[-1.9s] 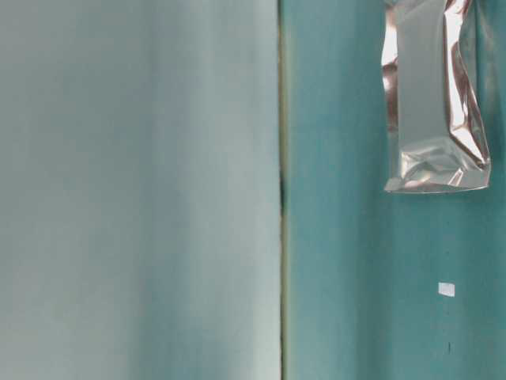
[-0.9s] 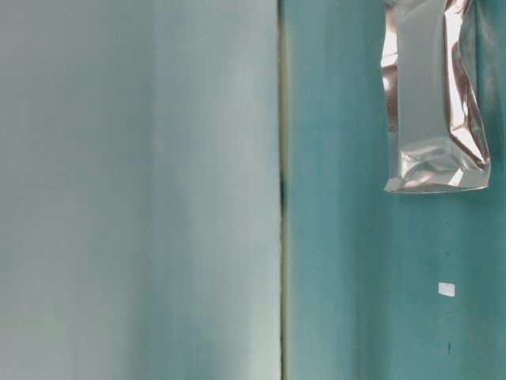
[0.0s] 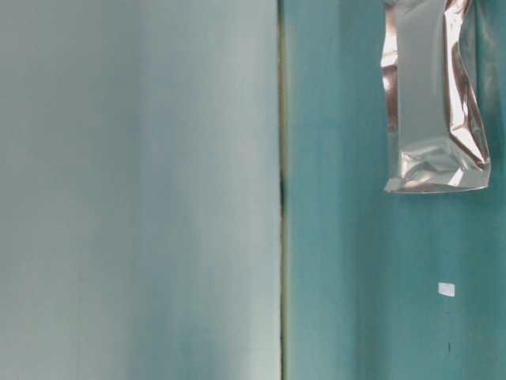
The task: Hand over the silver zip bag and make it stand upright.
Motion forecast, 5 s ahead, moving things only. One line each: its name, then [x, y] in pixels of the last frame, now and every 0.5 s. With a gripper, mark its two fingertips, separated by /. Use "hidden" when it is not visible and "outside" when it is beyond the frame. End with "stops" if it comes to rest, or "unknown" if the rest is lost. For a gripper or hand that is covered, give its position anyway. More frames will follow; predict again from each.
silver zip bag: [433, 85] [433, 85] [433, 85] [433, 85] [431, 85] [432, 85] [412, 83] [340, 79] [279, 87] [284, 122] [292, 148]
left gripper: outside outside outside outside outside outside outside [291, 20]/[292, 17] [214, 61]/[211, 60] [212, 108]/[209, 107] [217, 140]/[214, 140]

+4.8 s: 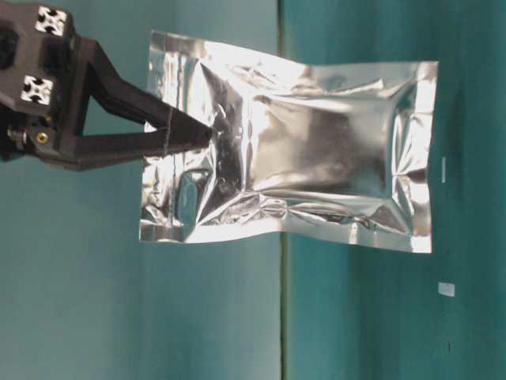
silver zip bag: [288, 144] [299, 155] [311, 159] [311, 159] [313, 159] [314, 159] [316, 158] [318, 157] [319, 156] [322, 154] [313, 151]
left gripper: [210, 136]/[208, 136] [227, 146]/[225, 146] [242, 150]/[239, 150] [248, 149]/[246, 149] [252, 150]/[250, 150] [256, 150]/[253, 150] [260, 147]/[258, 147] [262, 146]/[260, 146] [263, 146]/[261, 146] [267, 145]/[265, 145] [259, 152]/[233, 150]
right gripper: outside [240, 374]/[229, 349] [258, 360]/[245, 337] [270, 342]/[256, 324] [313, 283]/[294, 277] [361, 215]/[336, 222] [382, 176]/[355, 188] [385, 158]/[370, 166] [382, 156]/[376, 160] [384, 157]/[379, 161] [379, 157]/[376, 161]

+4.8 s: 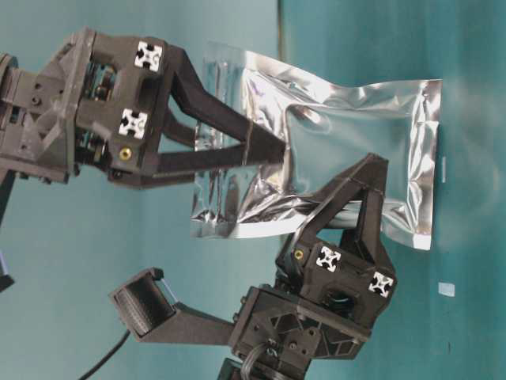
left gripper: [285, 151]/[255, 154] [218, 154]/[199, 144] [169, 77]/[157, 68] outside outside outside outside outside outside outside outside
right gripper: [379, 157]/[376, 161] [379, 158]/[376, 161] [380, 159]/[377, 162] [382, 160]/[378, 163] [384, 159]/[380, 163] [386, 159]/[382, 162] [387, 159]/[383, 162] stops

